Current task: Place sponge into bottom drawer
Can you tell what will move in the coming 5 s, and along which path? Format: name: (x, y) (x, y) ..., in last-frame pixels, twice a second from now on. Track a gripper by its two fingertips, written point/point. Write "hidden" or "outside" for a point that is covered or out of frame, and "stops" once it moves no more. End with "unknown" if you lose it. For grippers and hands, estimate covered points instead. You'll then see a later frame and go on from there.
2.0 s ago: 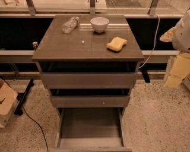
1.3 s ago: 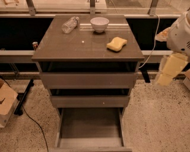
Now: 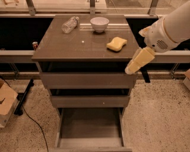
yellow sponge: (117, 44) (117, 44) (117, 44) (117, 44) (117, 44) (117, 44) (117, 44) (117, 44) (117, 44) (116, 43) (112, 40)
robot gripper with yellow fingers: (128, 72)/(140, 32) (117, 60)/(132, 26) (112, 53)/(128, 25) (110, 51)/(126, 26) (108, 50)/(125, 27) (106, 48)/(124, 28) (107, 47)/(125, 31) (109, 49)/(127, 36) (111, 49)/(123, 39) (111, 49)/(116, 40) (108, 46)/(112, 38)

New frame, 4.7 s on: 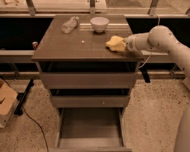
yellow sponge: (115, 43) (111, 38) (109, 37) (109, 41) (110, 53) (110, 68) (111, 80) (113, 87) (112, 86) (110, 91) (108, 96)
robot gripper with yellow fingers: (111, 48)/(114, 41) (107, 45)/(111, 37) (106, 44)/(109, 35) (106, 49)/(110, 38) (107, 62)/(111, 49) (108, 78)/(111, 64) (109, 90)/(113, 76) (110, 96)/(114, 84) (109, 95)/(113, 82) (107, 99)/(111, 87) (106, 103)/(109, 92)

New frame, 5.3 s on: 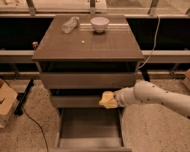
yellow sponge: (107, 99) (107, 104) (107, 109) (106, 110) (102, 113) (100, 117) (98, 121) (97, 123) (98, 126) (98, 128) (98, 129)
robot gripper with yellow fingers: (105, 106)/(108, 96) (105, 110)/(108, 101) (105, 115)/(108, 106) (104, 116)/(107, 107) (101, 119)/(103, 111) (98, 123)/(101, 115) (97, 126)/(99, 118) (96, 128)/(98, 121) (96, 131)/(98, 124) (96, 132)/(99, 126) (96, 133)/(99, 127)

